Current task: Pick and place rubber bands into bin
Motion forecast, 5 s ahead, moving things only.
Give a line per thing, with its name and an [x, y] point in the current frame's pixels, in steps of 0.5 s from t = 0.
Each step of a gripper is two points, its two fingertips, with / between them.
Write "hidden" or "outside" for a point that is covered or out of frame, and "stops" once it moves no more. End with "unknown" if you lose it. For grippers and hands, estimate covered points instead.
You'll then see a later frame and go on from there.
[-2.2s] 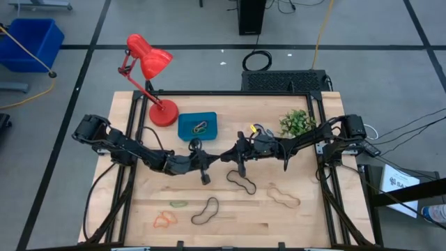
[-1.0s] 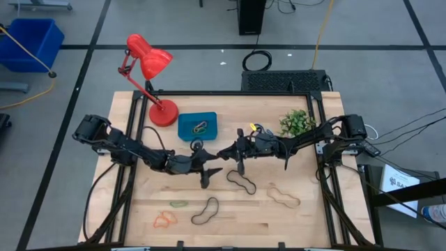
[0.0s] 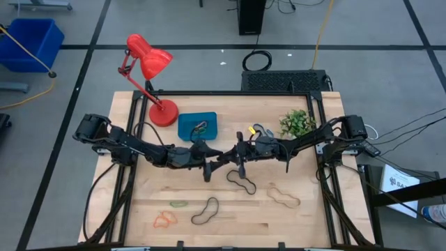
robot's left gripper: [223, 153]/[226, 162] [226, 155]/[227, 164] [225, 160]/[226, 170] [224, 166]/[224, 171] [225, 165]/[225, 169] [226, 162]/[226, 166] [225, 162]/[225, 166] [225, 161]/[226, 165] [225, 157]/[226, 165] stops

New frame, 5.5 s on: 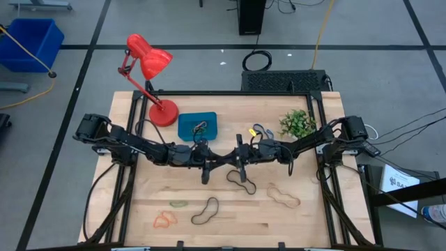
small dark rubber band: [222, 160] [223, 161] [224, 162] [225, 163] hidden hidden hidden hidden hidden [193, 121] [193, 121]
robot's left gripper: [225, 158]/[226, 162] [226, 162]/[226, 163] [226, 163]/[226, 163] [225, 162]/[225, 162] [210, 139]/[210, 139] [196, 128]/[197, 128] [195, 126]/[197, 128] [195, 126]/[197, 128] [194, 124]/[199, 129] [203, 129]/[207, 137] [197, 137]/[200, 147]
robot's right gripper: [219, 160]/[219, 160] [219, 158]/[219, 158] [219, 160]/[219, 155] [225, 162]/[225, 154] [237, 164]/[237, 156] [238, 158]/[239, 151] [239, 157]/[240, 149] [239, 157]/[240, 149] [239, 157]/[240, 150] [240, 157]/[241, 149] [255, 151]/[257, 146]

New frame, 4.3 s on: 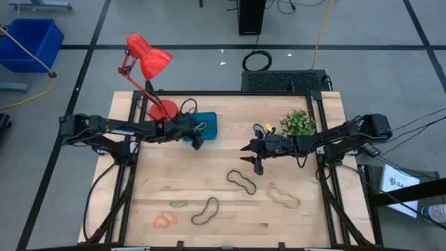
wide teal rubber band: [261, 132] [261, 132] [261, 132] [261, 132] [261, 132] [261, 133] [256, 136] [244, 141] [229, 146] [221, 147] [220, 148]
robot's left gripper: [201, 125]/[206, 131] [198, 133]/[202, 142] [197, 138]/[200, 148] [197, 138]/[200, 148] [197, 138]/[200, 148] [197, 138]/[200, 148] [197, 139]/[199, 149] [197, 139]/[200, 149] [203, 141]/[207, 150] [212, 141]/[214, 150] [219, 141]/[221, 150]
robot's right gripper: [239, 157]/[240, 150] [247, 152]/[249, 146] [259, 151]/[262, 145] [260, 150]/[262, 144] [264, 150]/[266, 144] [268, 152]/[270, 147] [268, 150]/[268, 150] [244, 150]/[244, 150] [225, 145]/[225, 144] [219, 149]/[219, 149] [218, 150]/[218, 150]

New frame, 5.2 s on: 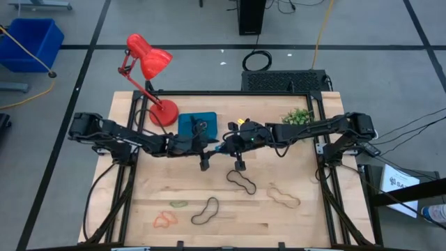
wide teal rubber band: [220, 149] [220, 149] [220, 149] [220, 151] [202, 144] [186, 135] [190, 132] [194, 131] stops
robot's left gripper: [219, 141]/[221, 150] [221, 146]/[221, 147] [221, 145]/[221, 146] [221, 145]/[221, 146] [210, 133]/[210, 133] [196, 116]/[196, 116] [196, 122]/[196, 122] [196, 124]/[197, 125] [197, 121]/[198, 122] [197, 122]/[202, 127] [197, 123]/[202, 127]
robot's right gripper: [218, 151]/[218, 151] [218, 151]/[218, 151] [218, 151]/[218, 151] [227, 157]/[226, 150] [246, 157]/[247, 148] [250, 159]/[251, 150] [248, 155]/[249, 146] [248, 155]/[249, 147] [249, 153]/[250, 145] [256, 138]/[260, 131] [266, 130]/[271, 126]

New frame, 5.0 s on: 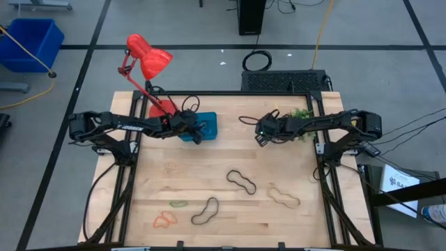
light blue rubber band: hidden hidden hidden hidden hidden [235, 140] [229, 146] [225, 151] stops
robot's left gripper: [197, 123]/[202, 127] [197, 123]/[202, 127] [197, 123]/[202, 127] [198, 123]/[202, 128] [208, 127]/[212, 132] [221, 145]/[221, 152] [222, 145]/[222, 153] [223, 145]/[223, 153] [224, 147]/[223, 155] [224, 149]/[224, 149] [223, 149]/[223, 149]
robot's right gripper: [266, 130]/[271, 126] [269, 136]/[273, 133] [269, 138]/[270, 137] [263, 135]/[263, 135] [243, 134]/[243, 134] [238, 139]/[238, 139] [232, 147]/[232, 147] [227, 149]/[227, 149] stops

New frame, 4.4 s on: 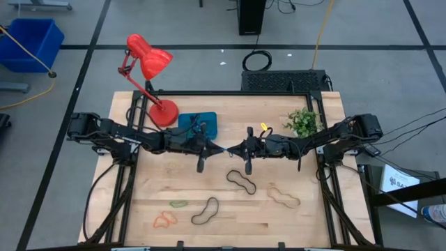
light blue rubber band: [226, 151] [226, 149] [226, 149] hidden [197, 131] [198, 131] [198, 131] [198, 130] [199, 130] [199, 130] hidden
robot's left gripper: [224, 149]/[224, 151] [224, 149]/[224, 149] [221, 145]/[221, 145] [207, 129]/[207, 129] [198, 128]/[198, 128] [195, 129]/[196, 130] [195, 129]/[196, 130] [196, 127]/[199, 131] stops
robot's right gripper: [227, 149]/[227, 149] [227, 150]/[227, 149] [227, 154]/[228, 146] [231, 167]/[230, 158] [235, 169]/[234, 161] [235, 169]/[234, 161] [235, 169]/[234, 161] [236, 170]/[236, 162] [238, 174]/[238, 166] [238, 179]/[238, 172] [236, 173]/[236, 173]

